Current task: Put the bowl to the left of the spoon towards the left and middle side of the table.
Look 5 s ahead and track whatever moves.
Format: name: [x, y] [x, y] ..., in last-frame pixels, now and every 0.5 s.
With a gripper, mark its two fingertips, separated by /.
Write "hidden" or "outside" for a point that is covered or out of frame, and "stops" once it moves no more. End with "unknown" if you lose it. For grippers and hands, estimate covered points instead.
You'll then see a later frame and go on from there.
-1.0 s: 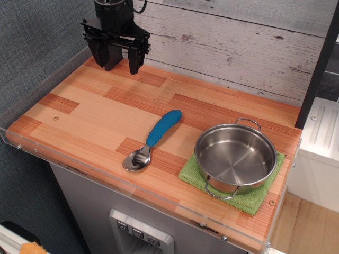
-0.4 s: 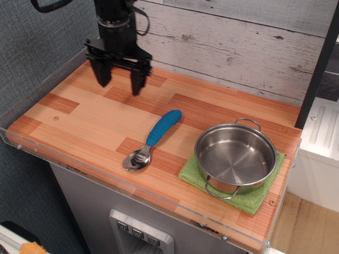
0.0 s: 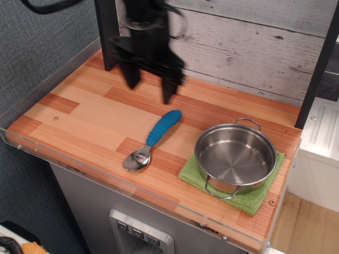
steel bowl with handles: [236, 159] [236, 159] [236, 159] [237, 160] [237, 151] [227, 123] [176, 101] [126, 91] [107, 99] [104, 98] [101, 97]
black robot gripper: [132, 88]/[166, 104] [167, 111]/[201, 130] [186, 134]/[217, 153] [195, 145]/[216, 157] [195, 139]/[204, 144] [183, 116]/[192, 121] [137, 100]/[145, 103] [90, 95]/[98, 97] [74, 104]/[81, 105] [71, 106]/[80, 107] [62, 101]/[85, 101]

